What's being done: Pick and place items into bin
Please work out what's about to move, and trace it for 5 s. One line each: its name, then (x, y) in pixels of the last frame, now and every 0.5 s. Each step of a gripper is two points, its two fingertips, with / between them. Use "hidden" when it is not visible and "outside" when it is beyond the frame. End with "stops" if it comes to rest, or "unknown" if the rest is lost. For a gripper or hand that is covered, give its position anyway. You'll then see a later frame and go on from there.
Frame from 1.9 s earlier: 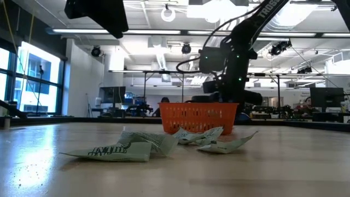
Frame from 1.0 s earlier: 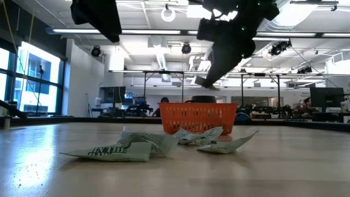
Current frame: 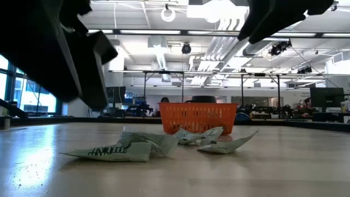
pale green printed packet: (109, 152) (109, 152) (109, 149) (112, 116) (145, 71) (191, 71) hidden hidden hidden hidden hidden
pale green printed packet: (148, 143) (150, 143) (153, 144) (155, 144) (156, 143) (156, 143) (156, 143) (156, 143) (147, 143) (110, 119) (183, 89)
robot's left gripper: (104, 104)/(72, 91) (113, 130)/(87, 128) (110, 161)/(82, 168) (106, 154)/(102, 156) (161, 58)/(161, 58) (192, 77)/(195, 73) (144, 80)/(145, 73) (158, 110)/(142, 100) (151, 151)/(138, 156) (111, 123)/(107, 123) (183, 93)/(184, 93)
robot's right gripper: (250, 42)/(239, 39) (255, 43)/(246, 41) (262, 50)/(253, 47) (272, 60)/(264, 53) (263, 50)/(259, 43) (261, 57)/(255, 52) (256, 80)/(250, 78) (276, 104)/(266, 101) (276, 96)/(267, 92) (271, 88)/(263, 85) (262, 81)/(259, 78)

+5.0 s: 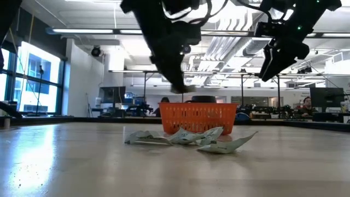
pale green printed packet: (227, 146) (227, 146) (227, 146) (227, 146) (227, 146) (227, 146) (227, 146) (229, 122) (218, 85) (200, 82) hidden
pale green printed packet: (185, 137) (185, 137) (185, 137) (185, 137) (185, 137) (185, 137) (185, 137) (182, 136) (177, 135) stops
robot's left gripper: (183, 93)/(184, 93) (185, 90)/(188, 90) (164, 101)/(146, 91) (141, 128)/(132, 131) (71, 109)/(46, 103) (34, 120)/outside (25, 113)/outside (32, 114)/outside (45, 112)/(14, 112) (98, 106)/(80, 105) (145, 121)/(128, 122)
robot's right gripper: (262, 81)/(259, 78) (264, 82)/(260, 79) (270, 92)/(263, 89) (281, 86)/(265, 87) (279, 71)/(252, 80) (287, 113)/(249, 113) (271, 161)/(237, 143) (243, 156)/(241, 155) (223, 72)/(223, 72) (211, 85)/(208, 86) (243, 77)/(229, 77)

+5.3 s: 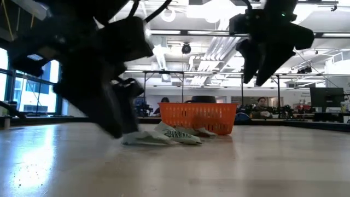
pale green printed packet: (146, 138) (153, 137) (179, 100) hidden hidden hidden hidden hidden hidden hidden hidden
pale green printed packet: (177, 135) (182, 135) (184, 137) (185, 138) (185, 138) (185, 138) (185, 138) (185, 138) (185, 138) (185, 136) (177, 121)
robot's left gripper: (137, 138)/(117, 137) (140, 141)/(138, 142) (166, 74)/(166, 73) (190, 81)/(192, 76) (128, 96)/(122, 92) (99, 101)/(95, 100) (115, 98)/(113, 97) (128, 112)/(124, 108) (172, 118)/(180, 113) (184, 140)/(201, 141) (172, 135)/(173, 135)
robot's right gripper: (257, 86)/(245, 84) (254, 88)/(244, 85) (250, 86)/(242, 83) (249, 80)/(239, 79) (250, 69)/(231, 76) (225, 110)/(225, 110) (217, 111)/(217, 111) (253, 102)/(229, 99) (274, 85)/(259, 80) (305, 92)/(288, 84) (295, 84)/(283, 77)

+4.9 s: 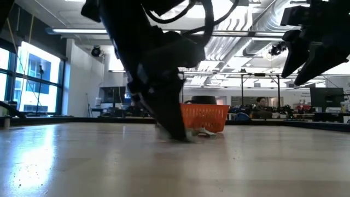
pale green printed packet: (174, 134) (190, 66) hidden hidden hidden hidden hidden hidden hidden hidden hidden
pale green printed packet: (185, 131) (185, 131) (185, 131) (185, 131) (185, 131) (190, 118) (194, 104) (199, 91) hidden hidden hidden
robot's left gripper: (178, 141)/(180, 142) (195, 72)/(195, 72) (194, 93)/(198, 91) (177, 90)/(179, 81) (190, 123)/(196, 123) (186, 133)/(191, 136) (186, 132)/(187, 133) (198, 93)/(199, 93) (180, 80)/(184, 74) (117, 74)/(104, 59) (103, 69)/(80, 57)
robot's right gripper: (295, 84)/(283, 77) (290, 70)/(283, 66) (298, 74)/(290, 71) (303, 83)/(294, 80) (303, 83)/(293, 80) (300, 82)/(292, 79) (301, 82)/(292, 79) (298, 81)/(291, 78) (282, 77)/(273, 79) (223, 98)/(227, 106) (195, 148)/(212, 145)

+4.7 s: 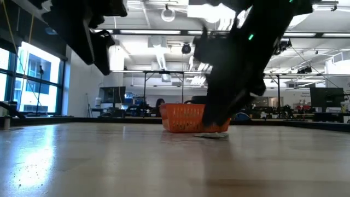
pale green printed packet: (212, 135) (207, 124) (202, 81) (195, 99) hidden hidden hidden hidden hidden hidden hidden
robot's left gripper: (108, 74)/(90, 62) (104, 68)/(79, 56) (99, 71)/(77, 57) (92, 72)/(83, 51) (119, 52)/(137, 23) (169, 1)/outside (133, 29)/(124, 2) (102, 58)/(91, 31) (81, 80)/(74, 56) stops
robot's right gripper: (205, 124)/(216, 123) (214, 149)/(219, 148) (200, 81)/(201, 81) (198, 93)/(199, 91) outside/(224, 7) outside outside/(289, 17) (292, 17)/(282, 36) (273, 48)/(269, 62) (270, 52)/(266, 65) (270, 52)/(266, 65)

